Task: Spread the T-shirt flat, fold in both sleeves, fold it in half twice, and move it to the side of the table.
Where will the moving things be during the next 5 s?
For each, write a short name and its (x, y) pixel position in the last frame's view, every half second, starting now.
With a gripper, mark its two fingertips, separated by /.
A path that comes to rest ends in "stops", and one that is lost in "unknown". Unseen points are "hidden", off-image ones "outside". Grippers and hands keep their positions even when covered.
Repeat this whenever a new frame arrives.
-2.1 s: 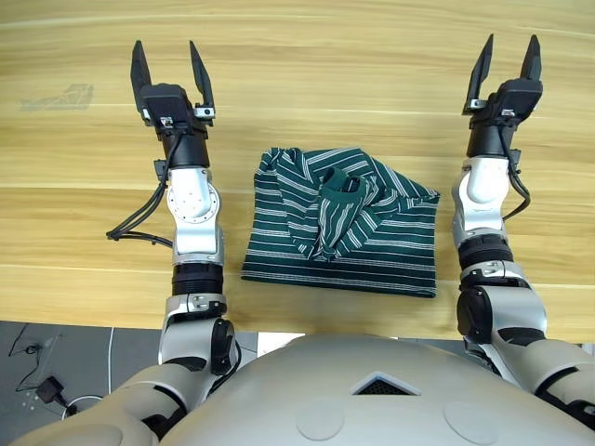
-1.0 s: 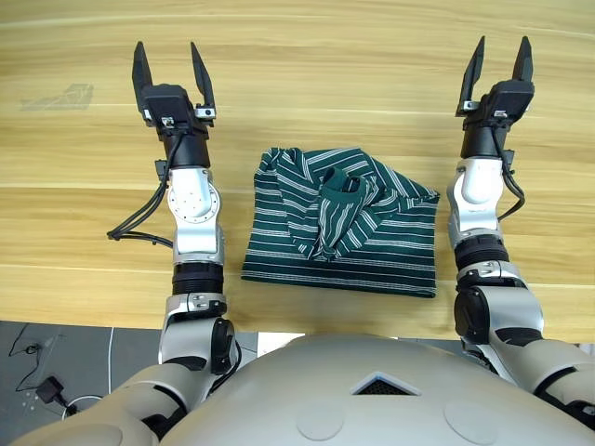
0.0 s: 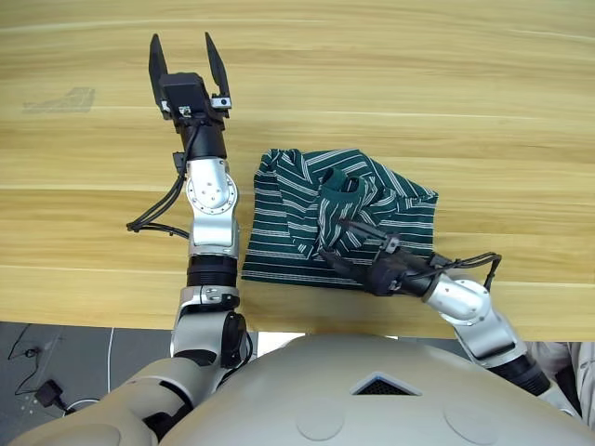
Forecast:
left gripper: (155, 33)/(206, 32) (156, 34)/(206, 33) (146, 37)/(196, 33) (141, 36)/(192, 33) (166, 51)/(215, 52) (259, 98)/(300, 123) (289, 164)/(321, 202) (310, 164)/(329, 191) (313, 174)/(318, 184) (298, 169)/(302, 175) (268, 164)/(272, 172)
right gripper: (319, 251)/(338, 221) (298, 259)/(319, 219) (315, 239)/(343, 202) (320, 234)/(340, 220) (325, 210)/(335, 206) (336, 169)/(348, 167) (335, 152)/(347, 152) (331, 156)/(343, 154) (327, 157)/(342, 153) (327, 162)/(345, 155) (339, 173)/(351, 167)

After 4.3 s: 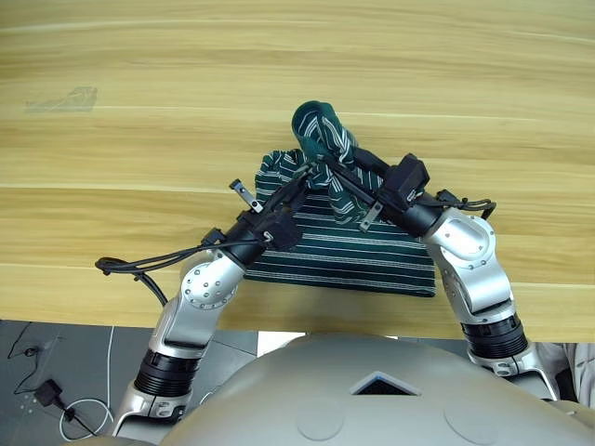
green striped T-shirt: (336, 217) (334, 217) (332, 217) (331, 218) (334, 223) (336, 228) stops
left gripper: (310, 171)/(313, 177) (280, 166)/(284, 174) (250, 161)/(254, 171) (228, 163)/(233, 174) (237, 190)/(246, 202) (246, 218)/(258, 230) (252, 226)/(265, 241) (251, 202)/(264, 230) (246, 173)/(272, 202) (274, 200)/(281, 215) (274, 208)/(276, 213)
right gripper: (323, 157)/(342, 150) (335, 169)/(349, 162) (346, 180)/(355, 175) (358, 190)/(363, 186) (368, 195)/(373, 189) (379, 199)/(383, 193) (383, 203)/(388, 197) (379, 206)/(385, 201) (376, 208)/(380, 203) stops

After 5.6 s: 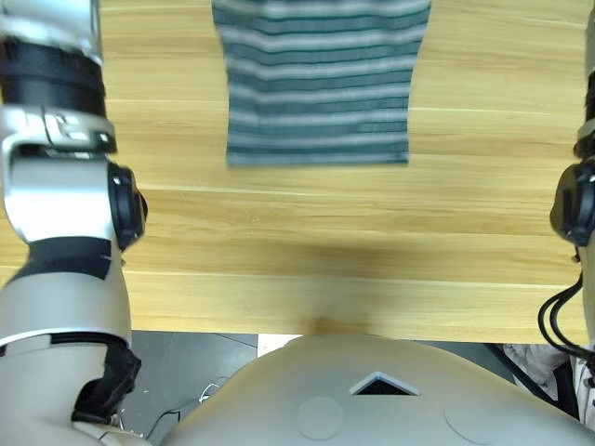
green striped T-shirt: (320, 51) (330, 79) (334, 115) (335, 143) (337, 170) (333, 189) (322, 195) (311, 202) (321, 192) (327, 187) (325, 189)
left gripper: outside (273, 80)/(274, 87) (265, 190)/(266, 195) (276, 202)/(278, 233) (287, 215)/(290, 272) (274, 218)/(282, 287) (224, 207)/(242, 269) (175, 195)/(203, 251) (232, 187)/(250, 246) (291, 180)/(298, 239) (353, 176)/(344, 230)
right gripper: outside (405, 68)/(407, 60) (388, 177)/(389, 172) (392, 221)/(393, 205) (396, 265)/(397, 238) (396, 279)/(399, 246) (392, 248)/(399, 218) (389, 217)/(398, 190) (389, 207)/(398, 179) (386, 202)/(394, 174) (378, 206)/(385, 178)

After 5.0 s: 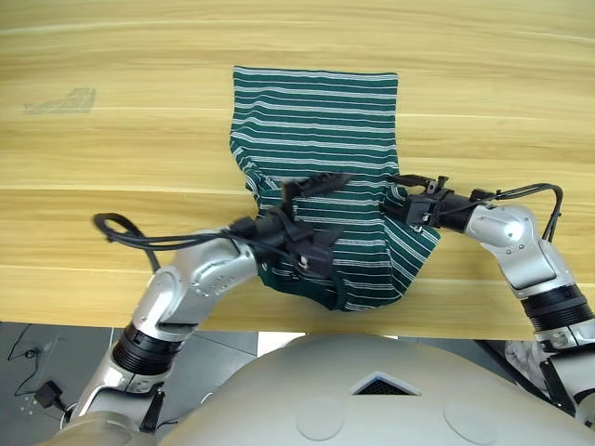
green striped T-shirt: (325, 189) (326, 189) (326, 190) (326, 190) (326, 190) (326, 190) (326, 189) (302, 178) (303, 179) (309, 182) (311, 188)
left gripper: (353, 176)/(344, 230) (60, 92)/(156, 111) (213, 211)/(239, 190) (248, 215)/(280, 208) (260, 214)/(275, 211) (265, 214)/(271, 213) (266, 208)/(271, 208) (151, 178)/(156, 181) (191, 230)/(196, 231) (218, 243)/(232, 253) (163, 197)/(203, 240)
right gripper: (378, 206)/(385, 178) (377, 208)/(384, 181) (377, 210)/(383, 183) (376, 209)/(382, 182) (375, 208)/(381, 181) (374, 207)/(379, 180) (372, 205)/(377, 178) (370, 205)/(377, 178) (370, 205)/(377, 178) (382, 209)/(388, 182) (383, 216)/(391, 189)

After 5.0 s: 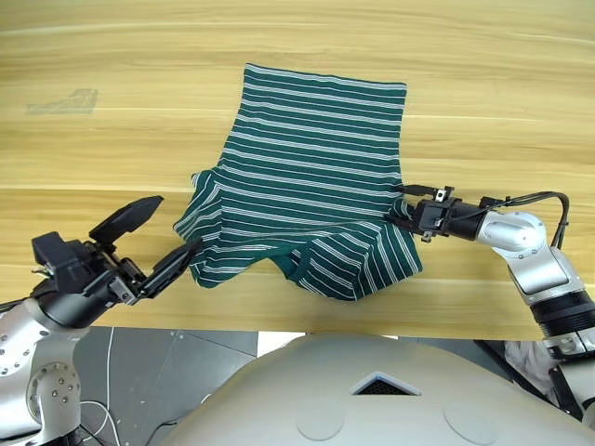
green striped T-shirt: (311, 188) (311, 193) (299, 193) (304, 187) (317, 184) (319, 190) (320, 190) (322, 187) (323, 182) (325, 177) (325, 174)
left gripper: (163, 197)/(203, 240) (178, 161)/(219, 210) (175, 153)/(211, 203) (177, 154)/(214, 203) (185, 162)/(221, 210) (205, 174)/(233, 223) (215, 173)/(240, 222) (240, 173)/(261, 223) (276, 174)/(292, 225) (313, 175)/(323, 227) (203, 113)/(267, 166)
right gripper: (383, 216)/(391, 189) (380, 245)/(389, 213) (385, 274)/(383, 242) (408, 250)/(411, 222) (447, 226)/(450, 198) (443, 223)/(444, 195) (433, 240)/(432, 208) (422, 218)/(423, 185) (410, 172)/(414, 138) (398, 125)/(406, 91) (457, 48)/(492, 29)

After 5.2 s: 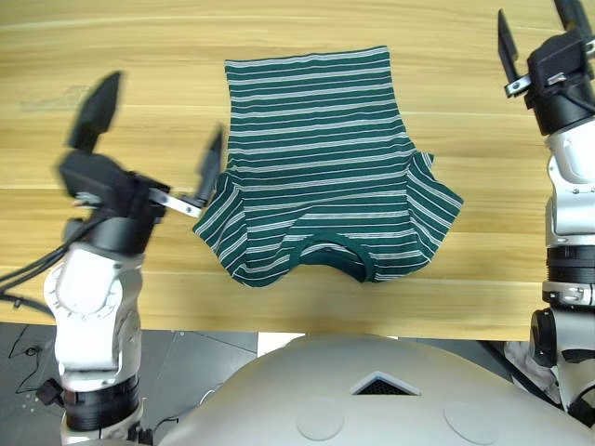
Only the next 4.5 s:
left gripper: (121, 72)/(221, 125) (169, 249)/(194, 218) (199, 232)/(220, 217) (201, 228)/(208, 223) (192, 220)/(197, 218) (200, 200)/(205, 198) (241, 194)/(249, 195) (277, 201)/(288, 210) (220, 146)/(258, 161) (69, 91)/(131, 93)
right gripper: (500, 9)/(552, 0) (544, 0)/(593, 0) (517, 0)/(574, 0) (506, 2)/(560, 0) (495, 14)/(543, 0) (487, 25)/(533, 0) (485, 36)/(528, 7) (483, 50)/(525, 23) (476, 86)/(513, 66) (473, 160)/(493, 152)

